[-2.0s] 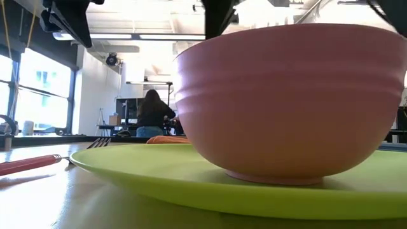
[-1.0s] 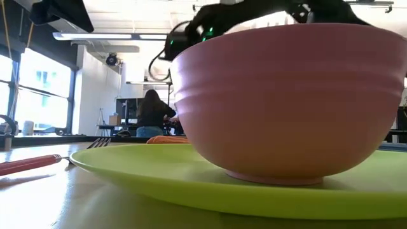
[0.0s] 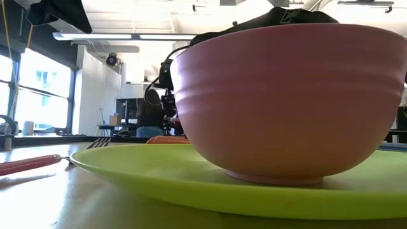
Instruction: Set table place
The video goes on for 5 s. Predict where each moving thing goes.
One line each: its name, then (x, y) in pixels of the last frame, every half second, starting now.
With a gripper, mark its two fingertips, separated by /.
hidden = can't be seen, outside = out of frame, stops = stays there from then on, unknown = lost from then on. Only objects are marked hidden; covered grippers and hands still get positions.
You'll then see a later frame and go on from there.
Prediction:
red-handled spoon: hidden hidden (221, 29) (258, 5) (329, 22) (380, 36) (380, 35) (383, 38) hidden hidden hidden
robot's right gripper: (187, 151)/(187, 151) (203, 117)/(203, 117) (228, 42)/(228, 42) (318, 11)/(318, 11) (350, 57)/(350, 57) (309, 90)/(309, 90) (326, 82)/(326, 82) (327, 95)/(327, 95) (324, 97)/(322, 98) (320, 95)/(317, 100) (258, 13)/(261, 17)

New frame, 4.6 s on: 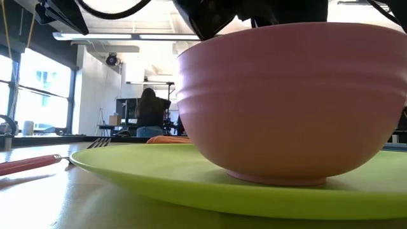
robot's left gripper: (88, 34)/(88, 34) (88, 33)/(88, 33) (95, 37)/(95, 37) (102, 76)/(102, 76) (100, 84)/(100, 84) (101, 85)/(101, 85) (105, 91)/(105, 91) stops
robot's right gripper: (319, 95)/(316, 100) outside (301, 1)/(301, 1) (319, 45)/(319, 45) (322, 64)/(322, 64) (322, 65)/(322, 65) (314, 59)/(314, 59) (318, 55)/(318, 55) (312, 62)/(312, 62) (316, 71)/(316, 71) (316, 77)/(316, 77)

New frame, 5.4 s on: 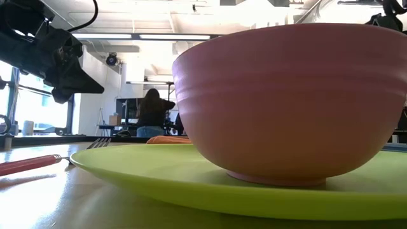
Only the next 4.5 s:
robot's right gripper: (316, 78)/(316, 78) (317, 75)/(317, 75) (320, 74)/(320, 74) (319, 68)/(319, 68) (314, 63)/(314, 63) (310, 69)/(310, 69) stops

